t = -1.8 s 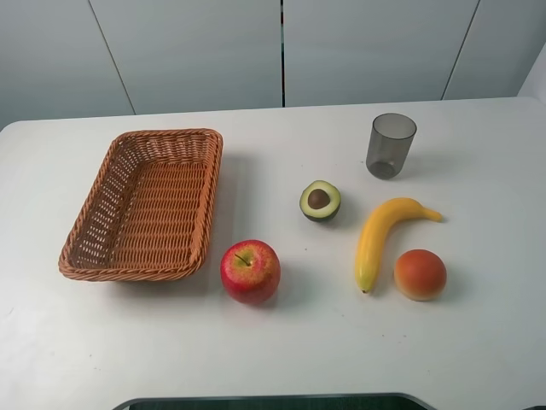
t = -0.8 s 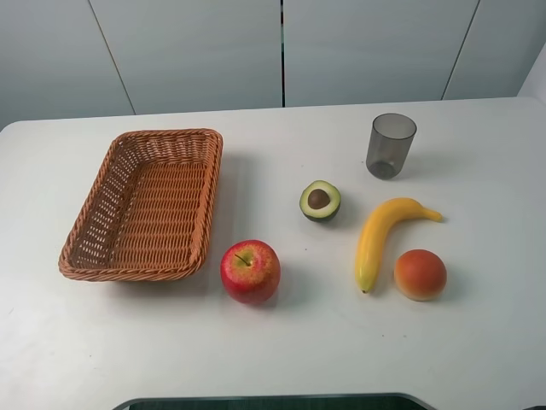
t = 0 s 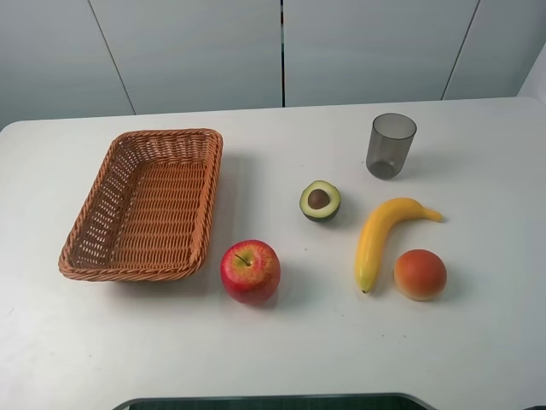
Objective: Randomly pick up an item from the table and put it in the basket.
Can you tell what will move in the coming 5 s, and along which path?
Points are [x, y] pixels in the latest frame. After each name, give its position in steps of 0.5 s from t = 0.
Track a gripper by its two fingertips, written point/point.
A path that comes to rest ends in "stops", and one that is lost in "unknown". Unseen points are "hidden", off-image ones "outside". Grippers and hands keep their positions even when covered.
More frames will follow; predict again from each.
avocado half: [320, 201] [320, 201] [320, 201] [320, 201] [320, 201] [320, 201] [320, 201] [320, 201] [321, 199] [325, 193] [328, 188]
black robot gripper: outside outside [474, 187]/[529, 184] [400, 190]/[460, 183] [326, 194]/[391, 183] [270, 195]/[338, 183] [281, 194]/[347, 189] [288, 202]/[350, 200] [293, 209]/[351, 206] [299, 205]/[351, 201] [306, 201]/[350, 196]

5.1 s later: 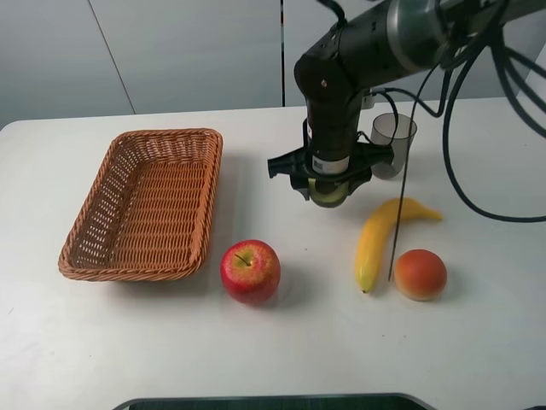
avocado half: [328, 187] [257, 158] [195, 142] [164, 166] [159, 166] [155, 166] stops
black robot gripper: [307, 200]/[350, 195] [235, 171]/[280, 165] [172, 154]/[220, 147] [143, 178]/[188, 167] [170, 180]/[227, 167] [198, 183]/[265, 166] [322, 186]/[397, 179] [450, 185]/[509, 185] outside outside outside

